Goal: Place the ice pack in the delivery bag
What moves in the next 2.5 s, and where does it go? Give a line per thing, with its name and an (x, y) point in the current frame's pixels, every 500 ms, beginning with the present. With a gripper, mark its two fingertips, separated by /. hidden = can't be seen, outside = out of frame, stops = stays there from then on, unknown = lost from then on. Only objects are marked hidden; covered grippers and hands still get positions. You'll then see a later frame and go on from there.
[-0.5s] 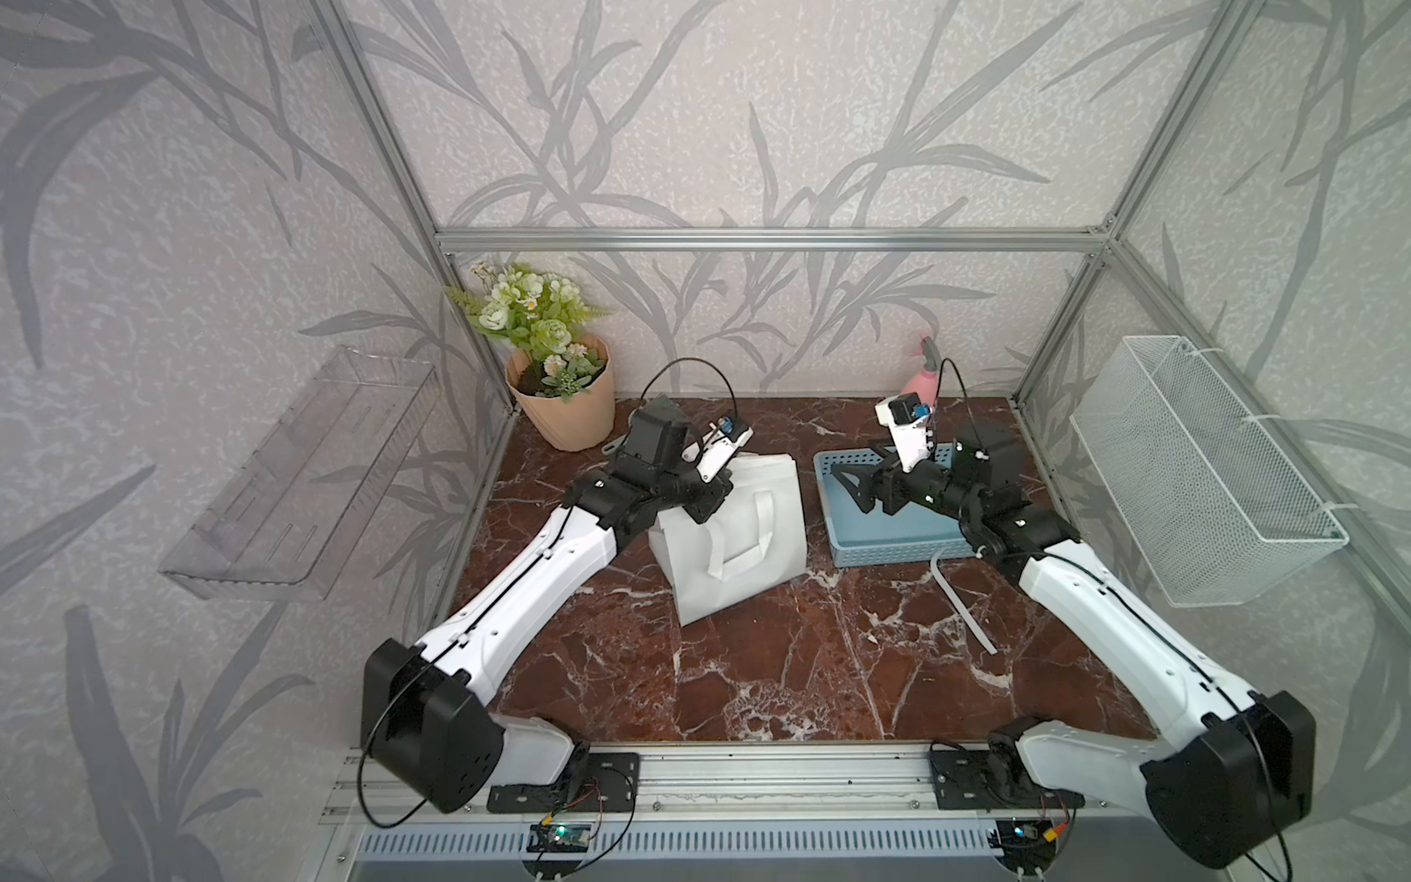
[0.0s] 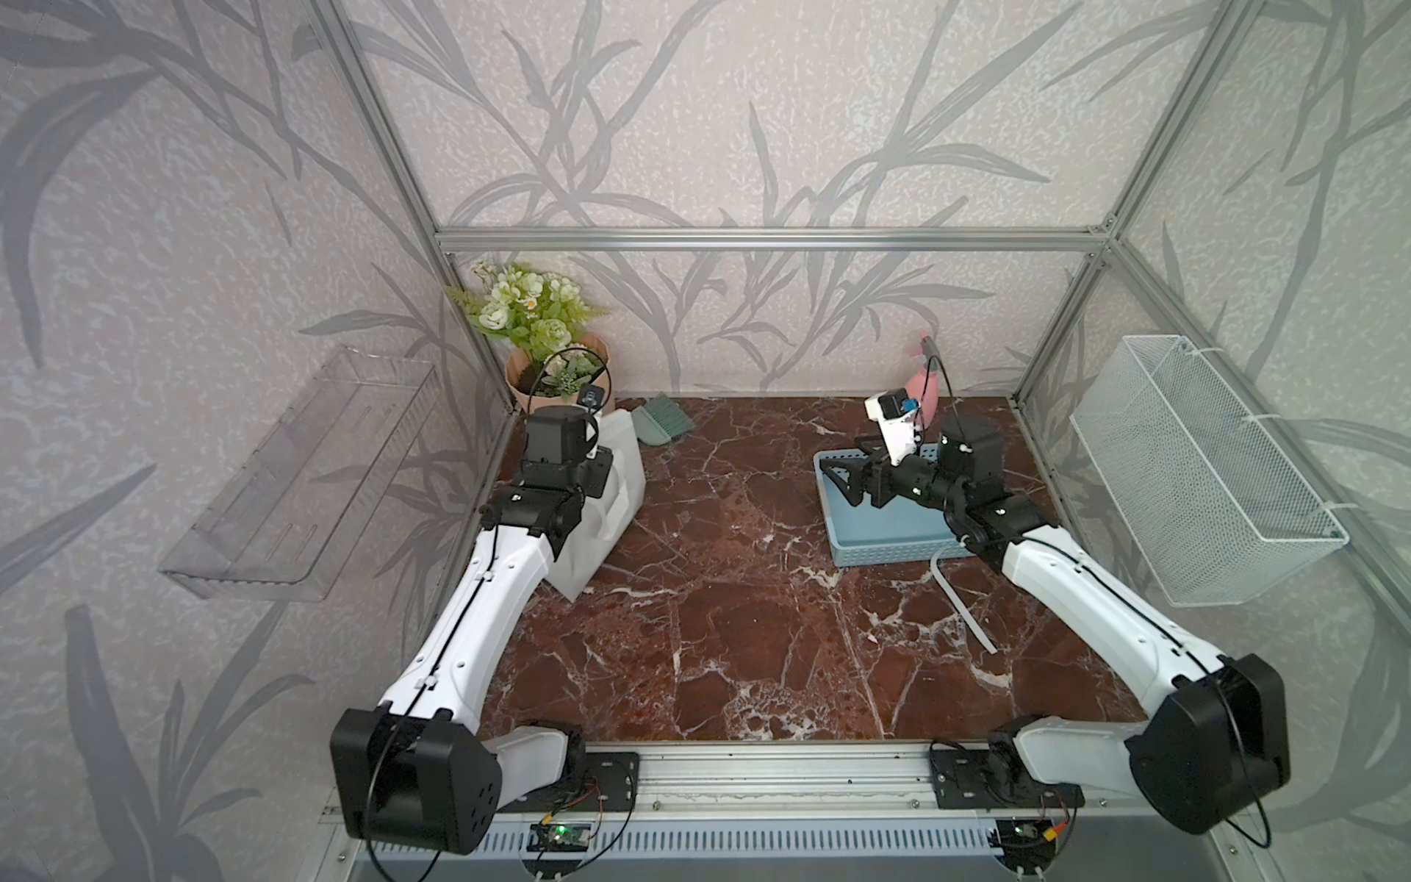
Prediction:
white delivery bag: (589, 503) (561, 497) (538, 491) (522, 481) stops
robot's left gripper: (578, 446)/(578, 446) (518, 430)/(528, 430) (497, 389)/(567, 386) (566, 516)/(625, 509) (556, 514)/(612, 508) (557, 514)/(613, 509)
robot's right gripper: (822, 463)/(855, 442) (821, 463)/(853, 442) (825, 458)/(863, 438) (896, 499)/(952, 497) (919, 507)/(976, 506) (934, 501)/(988, 506)

